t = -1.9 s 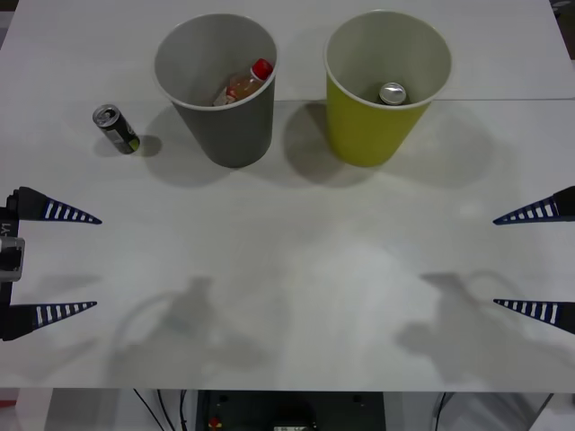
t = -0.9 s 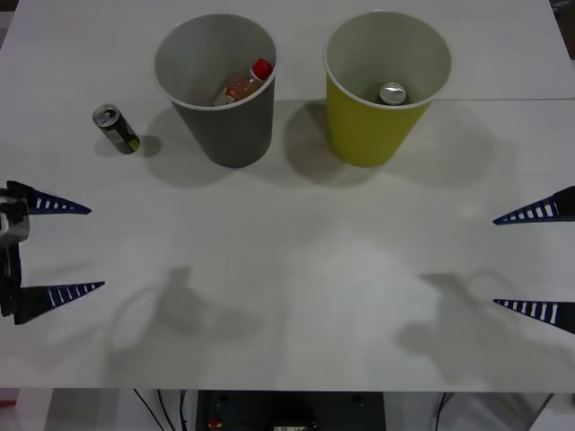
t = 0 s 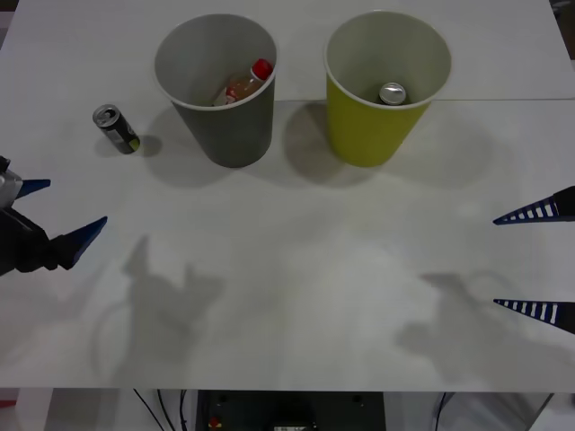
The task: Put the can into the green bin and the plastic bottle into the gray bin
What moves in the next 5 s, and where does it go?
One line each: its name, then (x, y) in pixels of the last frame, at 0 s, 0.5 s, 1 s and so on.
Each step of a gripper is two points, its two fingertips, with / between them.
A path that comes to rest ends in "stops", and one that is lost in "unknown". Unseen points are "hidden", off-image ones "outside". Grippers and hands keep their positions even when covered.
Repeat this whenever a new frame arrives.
robot's left gripper: (100, 221)/(47, 187) (93, 198)/(35, 179) (91, 189)/(33, 179) (100, 174)/(45, 168) (115, 162)/(62, 157) (119, 149)/(67, 147) (128, 140)/(78, 139) (135, 129)/(85, 128) (138, 131)/(88, 130) (123, 132)/(103, 131) (114, 131)/(113, 131)

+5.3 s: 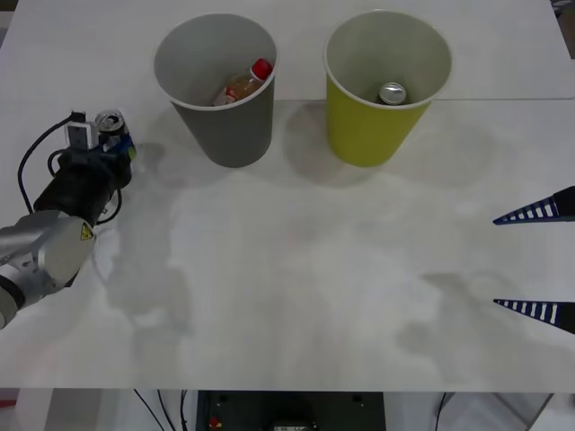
black soda can: (116, 136) (110, 167) (102, 189) (85, 180) (68, 145) (111, 91) (175, 40) (238, 6) (297, 0) (359, 1) (396, 13)
robot's left gripper: (116, 138)/(116, 138) (111, 169)/(110, 169) (101, 195)/(100, 195) (89, 182)/(88, 182) (62, 153)/(62, 152) (110, 89)/(110, 88) (164, 40)/(164, 39) outside outside outside outside

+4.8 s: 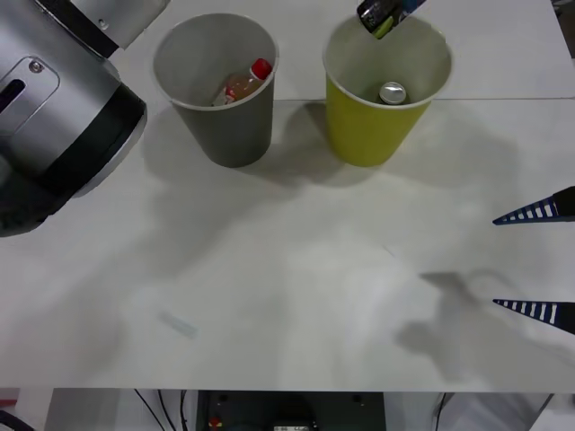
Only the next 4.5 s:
black soda can: (396, 1) (396, 32) (396, 58) hidden hidden hidden hidden hidden hidden hidden
robot's left gripper: outside outside (435, 6)/outside outside outside (102, 46)/outside (43, 115)/(27, 43) (24, 201)/(22, 129) (26, 263)/(30, 193) (16, 308)/(25, 236)

